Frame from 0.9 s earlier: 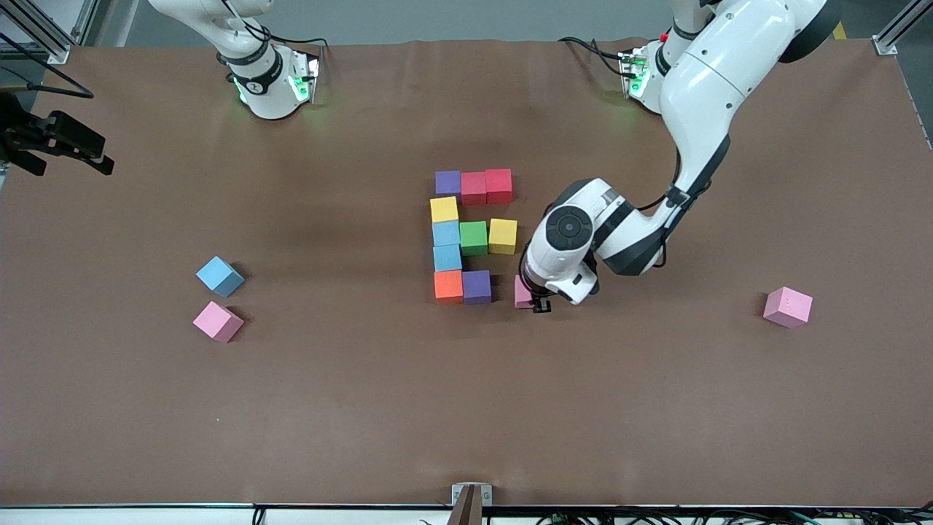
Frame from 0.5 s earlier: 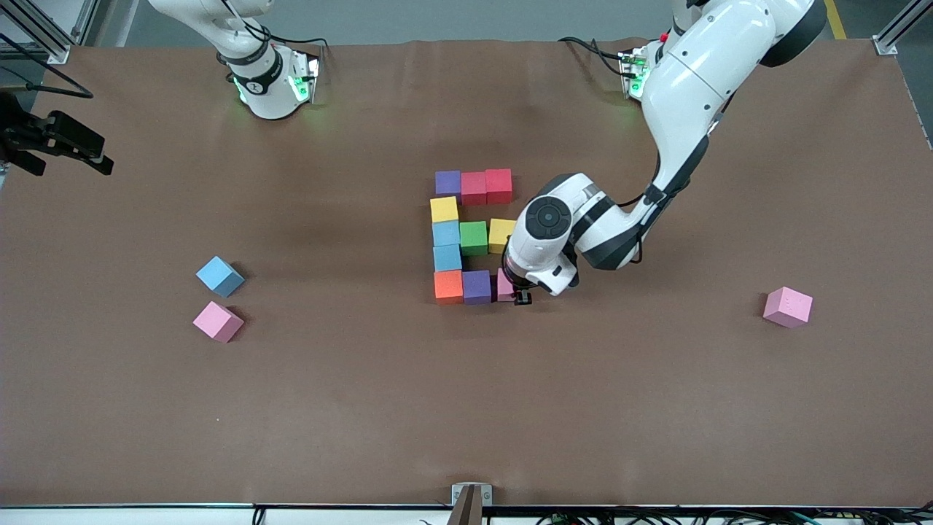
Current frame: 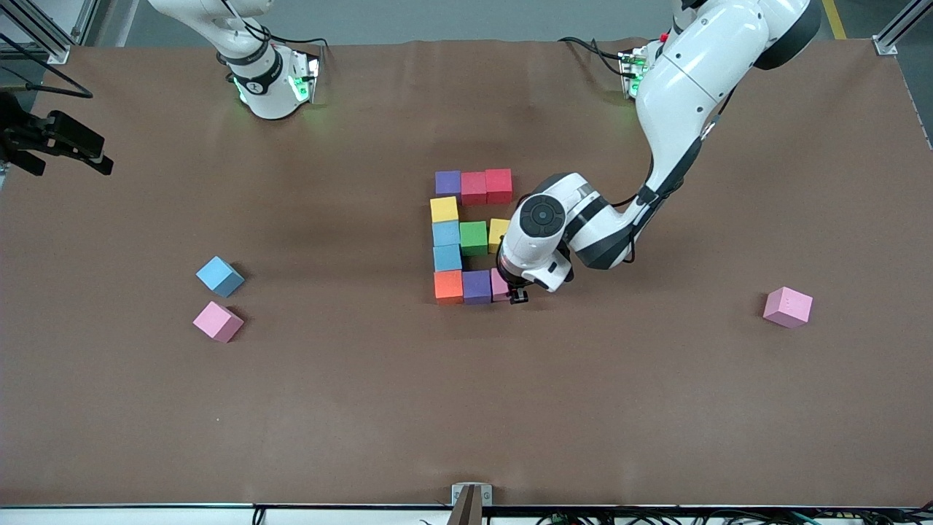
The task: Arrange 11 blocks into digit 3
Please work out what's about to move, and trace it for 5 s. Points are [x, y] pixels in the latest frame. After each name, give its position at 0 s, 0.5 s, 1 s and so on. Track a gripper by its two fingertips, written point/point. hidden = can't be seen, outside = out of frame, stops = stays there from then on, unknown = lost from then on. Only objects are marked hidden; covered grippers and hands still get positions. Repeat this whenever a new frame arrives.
robot's left gripper: [510, 295]/[505, 274] [506, 295]/[502, 274] [510, 306]/[502, 270] [521, 311]/[518, 271] [582, 307]/[601, 265] [689, 309]/[726, 275] [775, 262]/[830, 240] [821, 205]/[883, 195] [796, 169]/[856, 162] [786, 159]/[847, 154] [787, 160]/[848, 157]

